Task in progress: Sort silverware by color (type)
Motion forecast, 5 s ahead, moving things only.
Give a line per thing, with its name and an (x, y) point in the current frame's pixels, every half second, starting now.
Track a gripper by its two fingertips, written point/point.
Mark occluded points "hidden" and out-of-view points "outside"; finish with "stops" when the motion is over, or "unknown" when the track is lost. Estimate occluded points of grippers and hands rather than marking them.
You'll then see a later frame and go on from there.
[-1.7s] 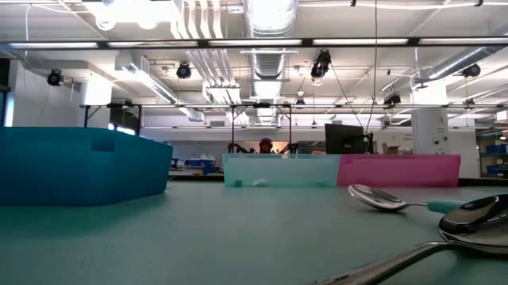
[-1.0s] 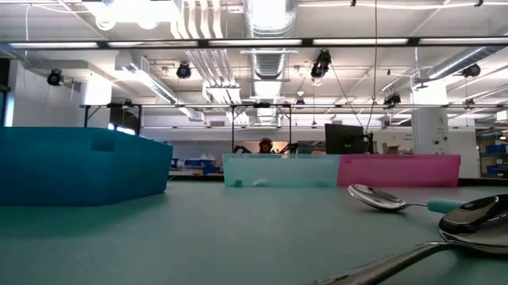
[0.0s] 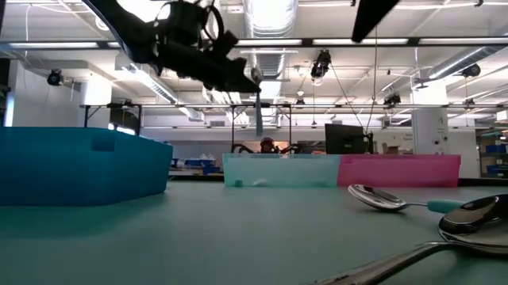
spoon with gray handle: (258, 101) (248, 126) (244, 136) (249, 152) hidden hidden hidden hidden hidden hidden hidden
spoon with teal handle: (418, 202) (418, 202) (418, 202) (418, 202) (418, 202) (418, 202) (418, 202) (418, 202) (419, 203) (421, 204) (388, 144)
robot's left gripper: (259, 91)/(259, 91) (249, 110)/(249, 110) (246, 125)/(246, 125) (252, 125)/(254, 125) (264, 113)/(269, 110) (272, 24)/(260, 4) outside outside outside outside outside
robot's right gripper: (357, 45)/(358, 42) (383, 86)/(385, 80) (385, 92)/(387, 87) (395, 95)/(395, 90) (430, 98)/(426, 95) (438, 114)/(440, 117) (466, 135)/(465, 142) (448, 196)/(453, 198) (459, 224)/(460, 222) (468, 232)/(467, 231) (388, 153)/(388, 154)

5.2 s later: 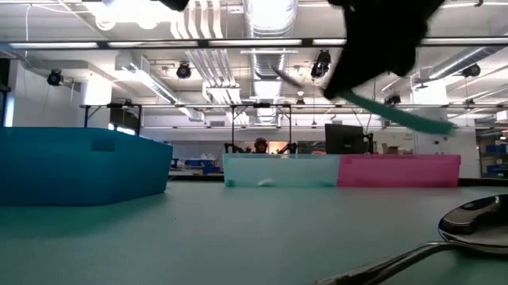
spoon with teal handle: (367, 104) (328, 64) (290, 25) (265, 3) (262, 7) (273, 27) (308, 48) (336, 70) (334, 97) (332, 127) hidden
robot's left gripper: outside outside outside outside outside (268, 8)/(268, 4) (313, 50)/(315, 49) (340, 76)/(342, 74) (337, 100)/(339, 99) (332, 112)/(336, 110) (347, 110)/(351, 107)
robot's right gripper: (330, 99)/(331, 100) outside outside outside outside outside/(307, 15) (369, 31)/(370, 49) (396, 56)/(396, 69) (401, 65)/(403, 76) (388, 70)/(393, 80) (388, 70)/(392, 79)

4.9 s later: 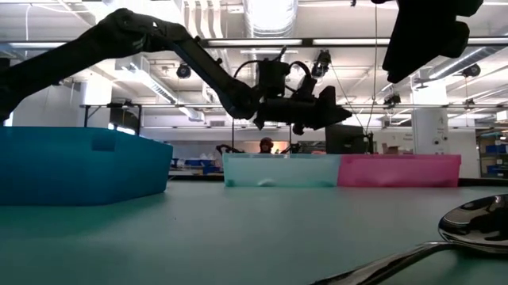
blue plastic bin: (83, 165) (83, 165) (83, 165) (83, 165) (83, 165) (83, 163) (82, 149) (82, 135) (81, 126) (80, 135) (80, 144)
robot's left gripper: (345, 114)/(350, 112) (349, 108)/(351, 105) (322, 115)/(323, 112) (254, 108)/(255, 104) (190, 131)/(189, 127) (161, 145)/(162, 143) (127, 161)/(128, 162) (122, 171)/(123, 174) (123, 190)/(127, 194) (120, 173)/(123, 176) (123, 173)/(126, 178)
robot's right gripper: (388, 70)/(392, 79) (389, 69)/(392, 79) (389, 68)/(388, 77) (382, 61)/(382, 72) (379, 58)/(379, 69) stops

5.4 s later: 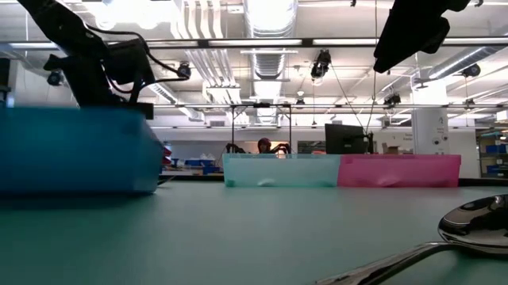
blue plastic bin: (79, 151) (79, 165) stops
all-metal utensil: (149, 183) (149, 183) (149, 183) (149, 183) (150, 183) (152, 183) (162, 171) (176, 118) hidden hidden hidden
robot's left gripper: (125, 172)/(129, 177) (121, 164)/(129, 167) (122, 173)/(131, 176) (116, 185)/(125, 189) (124, 187)/(129, 189) (143, 185)/(144, 186) (162, 176)/(162, 176) (186, 124)/(186, 124) (168, 40)/(168, 40) (39, 113)/(39, 113) (16, 123)/(11, 117)

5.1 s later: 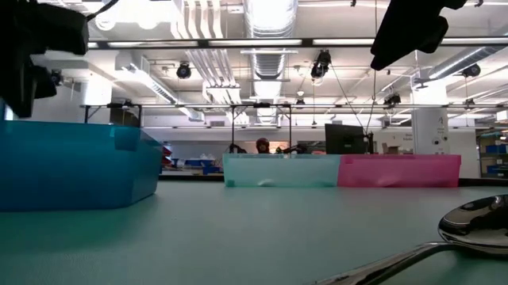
robot's left gripper: (22, 117)/(13, 107) (3, 62)/outside outside outside outside outside outside outside outside outside outside

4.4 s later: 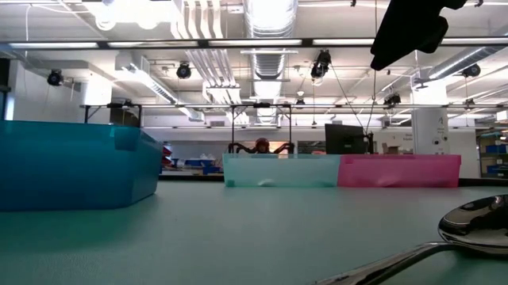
fork with gray handle: hidden hidden hidden hidden hidden (213, 38) (221, 31) (234, 20) (227, 48) (172, 172) (173, 187)
robot's left gripper: outside outside outside outside outside (214, 47)/(214, 46) (215, 30)/(216, 29) (238, 17)/(238, 15) (242, 14)/(242, 14) (242, 11)/(242, 10) (208, 102)/(208, 101)
robot's right gripper: (375, 54)/(375, 66) (375, 54)/(375, 66) (375, 54)/(375, 66) (375, 54)/(375, 66) (326, 42)/(330, 54) (307, 104)/(314, 107) (256, 51)/(259, 64) (241, 34)/(244, 49) (229, 36)/(232, 51) (231, 36)/(235, 51) (261, 73)/(265, 84)

